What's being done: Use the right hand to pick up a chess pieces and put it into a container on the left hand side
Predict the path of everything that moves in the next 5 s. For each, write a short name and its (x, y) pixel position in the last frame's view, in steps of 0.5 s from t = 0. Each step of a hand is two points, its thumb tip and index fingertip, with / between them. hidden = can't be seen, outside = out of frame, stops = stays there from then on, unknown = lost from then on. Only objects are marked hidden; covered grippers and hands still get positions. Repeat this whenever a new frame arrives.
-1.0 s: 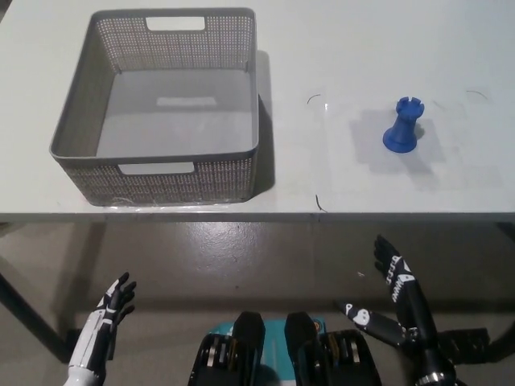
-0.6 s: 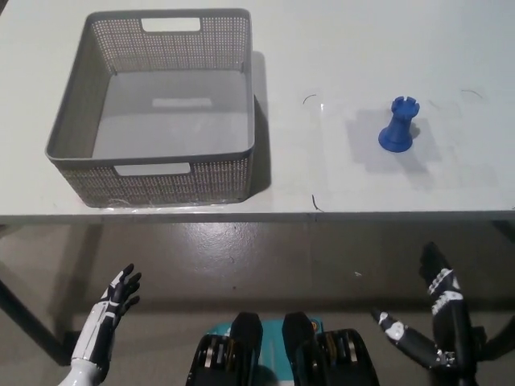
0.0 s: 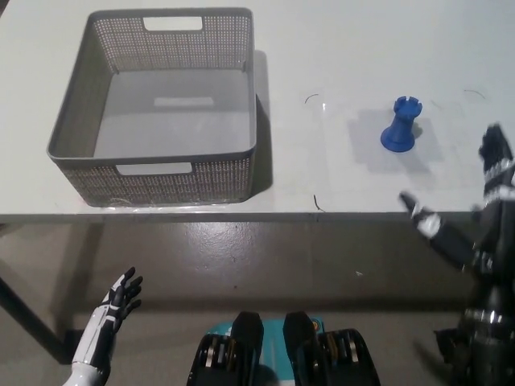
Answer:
blue rook chess piece: (403, 125) (403, 125) (403, 125) (403, 125) (403, 125) (403, 125) (420, 133) (418, 136) (376, 85) (309, 21) (216, 31)
left robot hand: (121, 288)/(134, 268) (118, 305)/(132, 286) (120, 307)/(134, 289) (116, 308)/(130, 290) (109, 307)/(125, 289) (109, 308)/(125, 289) (109, 307)/(124, 288) (109, 307)/(124, 288) (109, 307)/(125, 288) (111, 306)/(127, 287) (115, 304)/(131, 284)
right robot hand: (402, 195)/(496, 125) (403, 97)/(480, 34) (382, 72)/(440, 29) (376, 92)/(429, 58) (371, 107)/(423, 75) (368, 121)/(417, 88) (400, 132)/(402, 105) (398, 124)/(402, 100) (356, 76)/(362, 55) (287, 15)/(294, 9) (191, 24)/(188, 1)

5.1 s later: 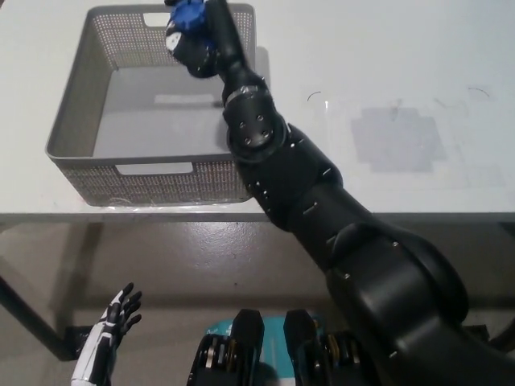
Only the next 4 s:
blue rook chess piece: (196, 37) (200, 80) (217, 110) (229, 147) stops
left robot hand: (116, 303)/(132, 283) (125, 306)/(141, 286) (130, 306)/(146, 285) (133, 306)/(148, 285) (132, 305)/(147, 284) (132, 306)/(147, 285) (130, 303)/(145, 283) (129, 297)/(144, 277) (124, 289)/(141, 269)
right robot hand: (171, 29)/(165, 1) (175, 80)/(172, 30) (179, 98)/(181, 54) (167, 118)/(191, 49) (167, 7)/(201, 0) (248, 0)/(318, 0) (369, 118)/(447, 6) (356, 240)/(413, 162) (352, 302)/(400, 236)

